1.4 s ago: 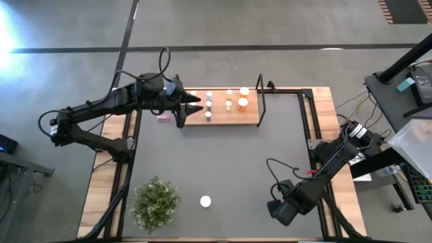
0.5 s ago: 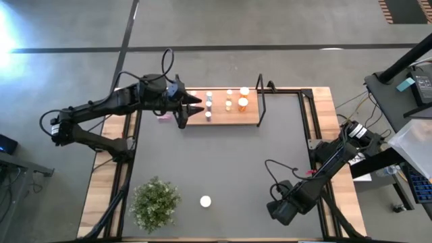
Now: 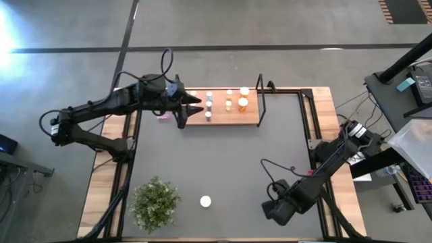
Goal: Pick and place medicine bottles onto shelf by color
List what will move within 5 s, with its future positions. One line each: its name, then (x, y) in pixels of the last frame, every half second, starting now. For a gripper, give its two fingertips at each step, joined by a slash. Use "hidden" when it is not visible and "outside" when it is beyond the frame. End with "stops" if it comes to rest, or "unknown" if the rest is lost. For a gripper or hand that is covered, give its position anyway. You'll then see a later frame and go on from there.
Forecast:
robot's left gripper: (200, 100)/(202, 106) (195, 102)/(197, 108) (188, 102)/(189, 109) (194, 99)/(196, 106) (198, 94)/(200, 100) (196, 90)/(199, 96) (190, 82)/(193, 88) stops
robot's right gripper: (279, 210)/(284, 209) (255, 180)/(259, 179) (241, 149)/(245, 147) (241, 128)/(245, 125) (241, 127)/(244, 124) (234, 121)/(236, 117) (231, 119)/(233, 115) (230, 117)/(232, 114) (228, 117)/(230, 113) stops

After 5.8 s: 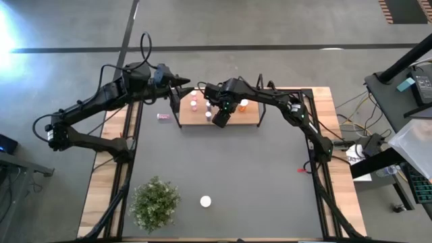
robot's left gripper: (189, 79)/(192, 86) (189, 79)/(192, 86) (189, 79)/(192, 85) (189, 79)/(192, 85) (189, 78)/(192, 85) (187, 84)/(190, 91) (162, 116)/(164, 122) (162, 117)/(164, 123) (160, 114)/(162, 120) (163, 110)/(165, 115) (164, 116)/(165, 119)
robot's right gripper: (226, 116)/(228, 112) (225, 115)/(227, 112) (225, 116)/(227, 111) (226, 115)/(229, 110) (226, 112)/(231, 105) (231, 101)/(237, 93) (240, 103)/(246, 95) (242, 107)/(247, 98) stops

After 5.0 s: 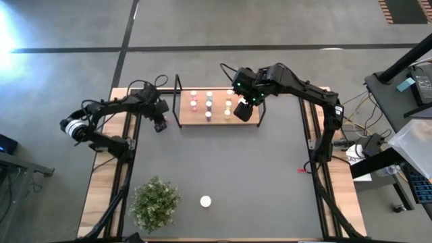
pink medicine bottle: (163, 117) (162, 117) hidden (153, 97) (143, 70) (137, 62) (138, 86) (141, 106) (161, 107) (169, 105) (170, 103)
robot's left gripper: (164, 116)/(165, 119) (164, 116)/(165, 118) (163, 111)/(164, 113) (156, 97)/(158, 98) (144, 63)/(146, 64) (130, 53)/(131, 56) (131, 81)/(132, 86) (135, 104)/(137, 109) (156, 106)/(157, 111) (163, 103)/(165, 108) (164, 103)/(166, 108)
robot's right gripper: (243, 109)/(248, 101) (243, 109)/(248, 101) (245, 109)/(251, 101) (247, 106)/(253, 97) (231, 96)/(237, 88) (200, 88)/(201, 81) (182, 103)/(180, 98) (173, 100)/(170, 96) (175, 101)/(170, 98) (179, 105)/(173, 101) (180, 105)/(175, 102)

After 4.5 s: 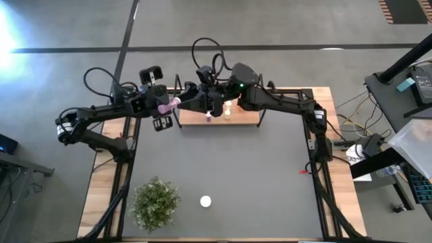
pink medicine bottle: (169, 105) (170, 103) (171, 102) (172, 100) (191, 101) (209, 102) (222, 102) (225, 101) (225, 101) stops
robot's left gripper: (163, 103)/(165, 108) (164, 103)/(166, 108) (166, 103)/(168, 108) (168, 96)/(168, 104) (170, 94)/(169, 106) (182, 86)/(179, 97) (208, 90)/(206, 97) (214, 97)/(214, 103) (213, 97)/(213, 104) (213, 99)/(214, 107) (213, 94)/(215, 102)
robot's right gripper: (179, 105)/(173, 101) (180, 105)/(175, 102) (179, 104)/(176, 102) (181, 100)/(177, 98) (184, 97)/(181, 96) (204, 100)/(203, 97) (226, 104)/(228, 100) (228, 103)/(231, 99) (228, 106)/(230, 102) (224, 103)/(227, 100) (222, 102)/(225, 99)

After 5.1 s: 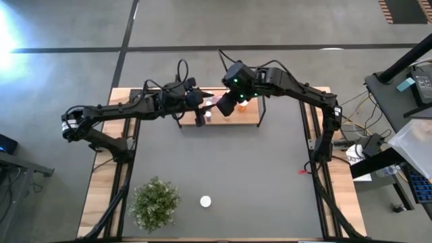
pink medicine bottle: (221, 100) (218, 100) (214, 101) (213, 102) (210, 101) (206, 98) (202, 95) (200, 94) (198, 93) (193, 94) (189, 106)
robot's left gripper: (213, 94)/(215, 102) (215, 94)/(218, 102) (216, 97)/(217, 101) (216, 97)/(217, 101) (217, 96)/(219, 100) (214, 93)/(215, 96) (202, 90)/(203, 94) (200, 89)/(201, 93) (200, 89)/(201, 93) (194, 90)/(195, 94) (189, 103)/(190, 106)
robot's right gripper: (222, 101)/(225, 97) (219, 100)/(222, 96) (218, 101)/(221, 98) (218, 100)/(222, 94) (225, 95)/(230, 86) (230, 97)/(233, 87) (212, 94)/(214, 83) (204, 97)/(205, 86) (202, 97)/(203, 87) (213, 104)/(214, 94) (220, 105)/(221, 94)

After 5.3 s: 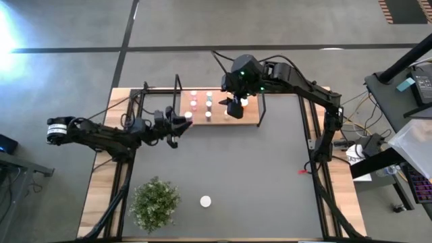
pink medicine bottle: (190, 119) (181, 107) (185, 105) (189, 102) (191, 103) (192, 103) (195, 104) (198, 107) (201, 110) stops
robot's left gripper: (190, 117)/(190, 120) (182, 103)/(183, 107) (182, 99)/(183, 103) (190, 99)/(190, 103) (195, 103)/(195, 107) (199, 106)/(199, 110) (202, 108)/(202, 112) (201, 108)/(202, 111) (203, 108)/(203, 115) (204, 111)/(204, 117) (203, 114)/(204, 120)
robot's right gripper: (221, 103)/(222, 93) (201, 107)/(201, 97) (192, 110)/(191, 100) (191, 114)/(190, 104) (192, 114)/(191, 107) (192, 114)/(192, 106) (193, 110)/(194, 105) (196, 112)/(197, 108) (200, 114)/(200, 110) (205, 115)/(206, 111) (209, 114)/(210, 110)

